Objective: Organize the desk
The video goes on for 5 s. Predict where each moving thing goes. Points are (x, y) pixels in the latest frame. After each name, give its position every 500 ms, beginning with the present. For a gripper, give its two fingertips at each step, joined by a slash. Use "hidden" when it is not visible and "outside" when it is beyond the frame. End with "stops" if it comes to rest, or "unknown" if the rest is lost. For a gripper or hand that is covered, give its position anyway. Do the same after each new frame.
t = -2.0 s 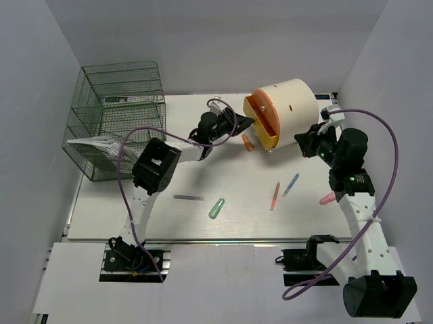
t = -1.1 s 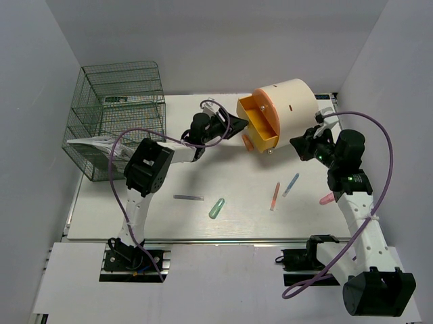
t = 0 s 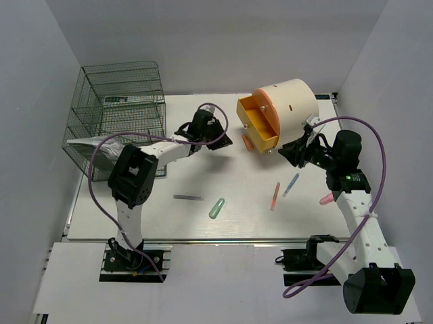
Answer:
robot's left gripper: (228, 144)/(232, 142) (238, 150)/(244, 147) (242, 150)/(248, 146) (244, 147)/(249, 143) (244, 145)/(250, 141) (245, 145)/(251, 141) (247, 145)/(250, 142) (248, 145)/(248, 144) (246, 148)/(246, 148) (243, 142)/(244, 142) (249, 133)/(249, 133)

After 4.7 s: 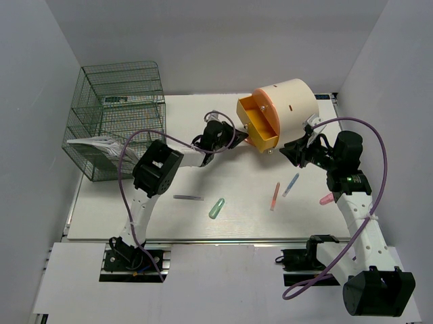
orange correction tape: (250, 141) (250, 141) (251, 141) (250, 143) (249, 153) (250, 153) (250, 153) (250, 153) hidden (249, 156) (240, 151)
robot's left gripper: (247, 135)/(247, 135) (250, 134)/(250, 133) (251, 132)/(252, 132) (250, 137)/(250, 137) (242, 152)/(242, 152) (237, 156)/(243, 152) (230, 153)/(240, 153) (239, 156)/(251, 162) (241, 153)/(252, 159) (242, 158)/(246, 160) (235, 152)/(240, 153)

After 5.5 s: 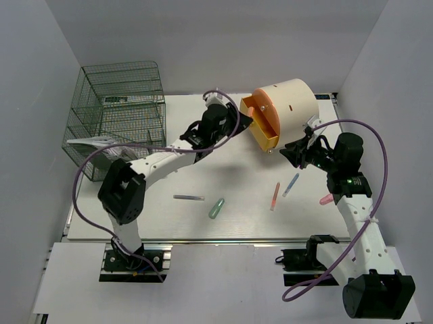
orange correction tape: (250, 114) (254, 109) (258, 107) (257, 110) (258, 116) (260, 120) stops
robot's left gripper: (246, 121)/(250, 119) (254, 114)/(256, 110) (258, 113)/(259, 108) (258, 113)/(260, 106) (257, 115)/(260, 107) (239, 132)/(243, 131) (170, 160)/(190, 167) (153, 163)/(175, 168) (144, 161)/(167, 165) stops
robot's right gripper: (280, 149)/(285, 145) (281, 149)/(285, 145) (281, 149)/(285, 145) (280, 149)/(286, 144) (280, 149)/(286, 144) (269, 183)/(272, 164) (245, 219)/(236, 201) (221, 206)/(213, 193) (219, 208)/(214, 200) (220, 204)/(218, 200) (224, 149)/(224, 144)

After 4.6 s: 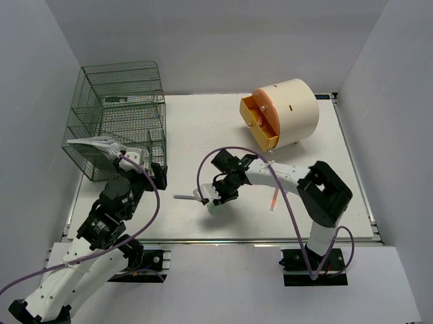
robot's left gripper: (142, 162)/(166, 165) (141, 162)/(165, 164) (142, 162)/(165, 165) (143, 162)/(166, 165) (143, 162)/(166, 165) (143, 162)/(166, 165) (143, 162)/(166, 165) (155, 163)/(165, 165) (155, 163)/(174, 169) (158, 164)/(177, 170) (161, 165)/(179, 171)
robot's right gripper: (221, 202)/(218, 198) (228, 142)/(228, 137) (260, 118)/(260, 112) (264, 120)/(263, 114) (271, 123)/(271, 118) (271, 128)/(270, 121) (267, 123)/(268, 116) (285, 156)/(286, 154) (316, 196)/(324, 182) (336, 204)/(339, 185) (341, 203)/(342, 186)

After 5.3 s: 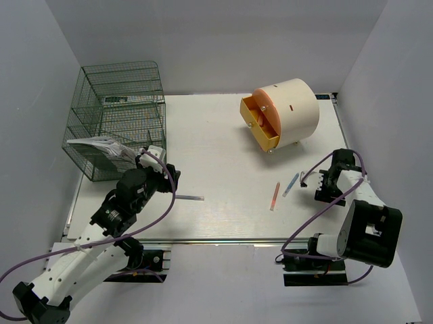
pink correction tape: hidden hidden (327, 198) (326, 198) (321, 196) (308, 196) (297, 178) (282, 161) (260, 129) (255, 117) (254, 111)
robot's right gripper: (339, 202)/(341, 187) (335, 204)/(338, 190) (333, 202)/(335, 189) (333, 202)/(335, 191) (329, 202)/(330, 197) (313, 201)/(314, 196) (300, 182)/(300, 175) (283, 165)/(284, 158) (262, 137)/(265, 131) (255, 124)/(259, 119) (262, 121)/(267, 117)

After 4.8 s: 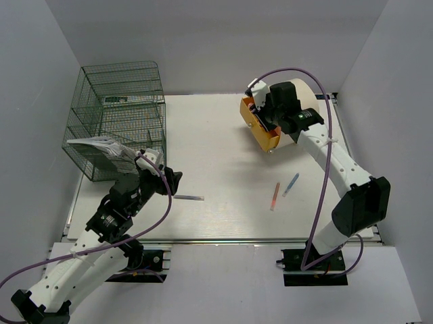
robot's left gripper: (164, 165)/(182, 172) (165, 165)/(182, 172) (165, 165)/(182, 172) (165, 165)/(182, 172) (165, 164)/(182, 172) (165, 164)/(182, 172) (165, 164)/(182, 172) (165, 164)/(182, 172) (176, 169)/(176, 169) (184, 174)/(184, 174) (187, 177)/(187, 177)
robot's right gripper: (260, 121)/(265, 117) (263, 123)/(267, 119) (263, 125)/(268, 122) (264, 125)/(269, 121) (263, 126)/(268, 123) (264, 127)/(269, 123) (263, 128)/(269, 123) (262, 128)/(267, 124) (253, 138)/(253, 138) (250, 158)/(250, 158) (248, 181)/(248, 181)

